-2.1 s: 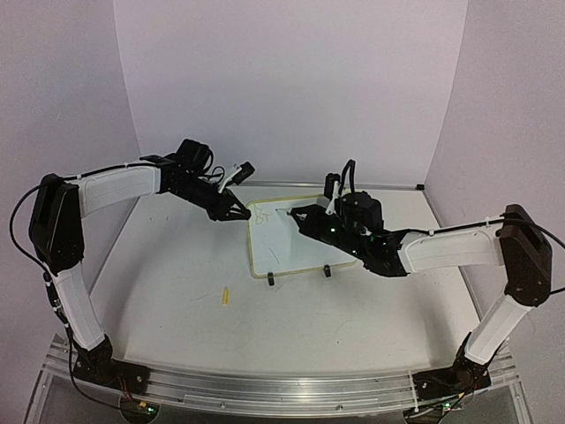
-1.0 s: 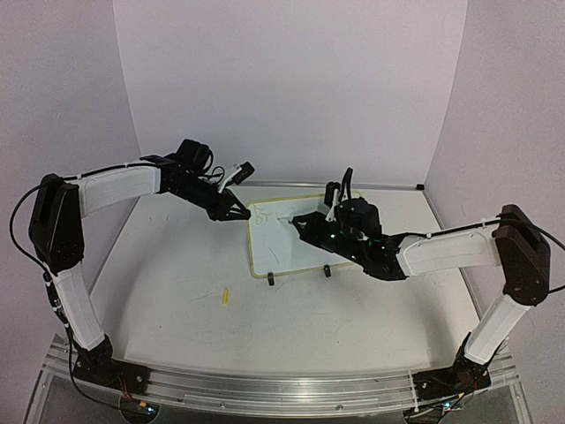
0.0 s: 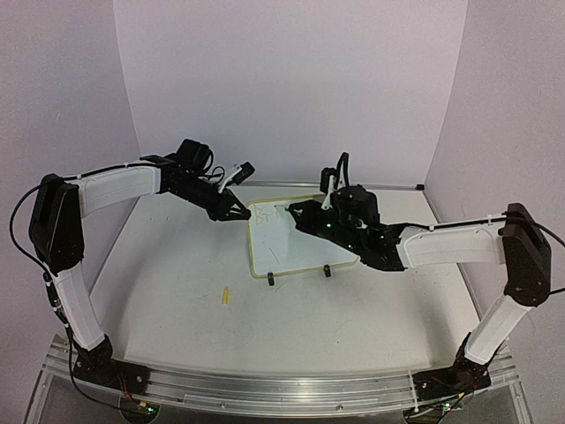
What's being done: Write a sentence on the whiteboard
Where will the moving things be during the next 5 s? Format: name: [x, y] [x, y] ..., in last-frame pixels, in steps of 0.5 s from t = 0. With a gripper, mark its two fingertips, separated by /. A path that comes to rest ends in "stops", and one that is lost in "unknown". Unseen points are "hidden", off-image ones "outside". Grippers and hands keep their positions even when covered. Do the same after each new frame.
white marker pen: [290, 211] [290, 210] [293, 209] [298, 206] [303, 205] [303, 213] stops
right gripper: [289, 210]/[290, 206] [288, 210]/[290, 205] [291, 208]/[293, 204] [297, 206]/[298, 201] [301, 205]/[302, 201] [302, 213]/[303, 208] stops

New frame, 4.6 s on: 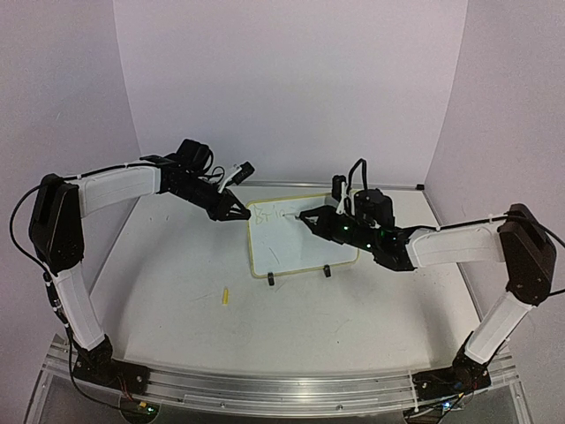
white marker pen: [301, 218] [302, 216] [303, 214] [303, 211] [303, 208] [304, 206] [307, 207] [307, 217] [307, 221] [308, 215] [311, 216]
right gripper: [299, 217]/[301, 213] [301, 215]/[302, 211] [301, 213]/[303, 209] [301, 211]/[303, 206] [301, 208]/[303, 204] [303, 206]/[304, 202] [305, 207]/[307, 203] [305, 217]/[307, 213] [305, 220]/[307, 215] [307, 215]/[308, 210] [309, 215]/[311, 211]

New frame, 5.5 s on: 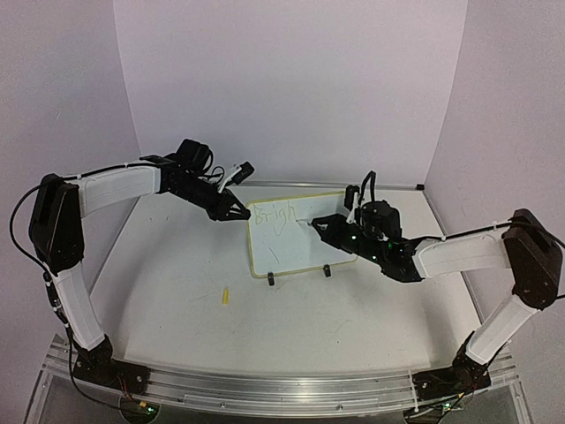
white marker pen: [313, 225] [315, 222] [316, 218] [317, 215] [321, 214] [321, 210] [319, 209] [319, 221] [321, 224] [325, 211] [325, 216]
right gripper: [312, 224]/[313, 220] [313, 221]/[315, 216] [314, 217]/[316, 213] [315, 214]/[317, 209] [319, 213]/[321, 209] [319, 209]/[321, 204] [317, 209]/[319, 204] [318, 220]/[319, 215] [319, 223]/[321, 219] [323, 211]/[325, 206] [323, 215]/[325, 211]

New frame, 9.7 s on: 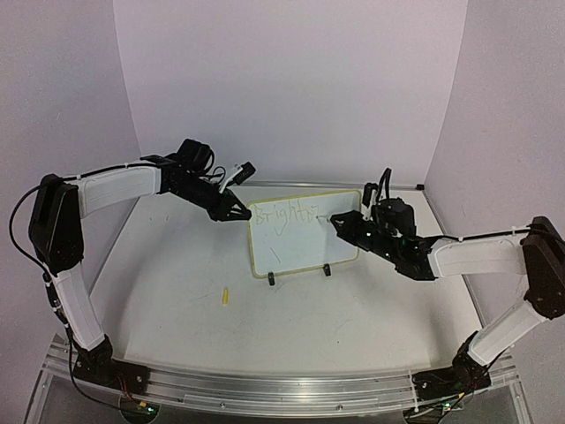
white marker pen: [332, 222] [335, 220] [337, 217] [346, 211] [356, 208] [356, 214] [355, 216] [353, 217] [353, 212] [353, 205] [355, 211]
right gripper: [330, 221]/[332, 216] [333, 219]/[335, 214] [335, 216]/[337, 212] [344, 211]/[346, 206] [354, 208]/[357, 203] [354, 214]/[356, 209] [353, 215]/[355, 211] [351, 217]/[353, 213] [351, 212]/[353, 208] [352, 205]/[353, 201] [354, 210]/[355, 206]

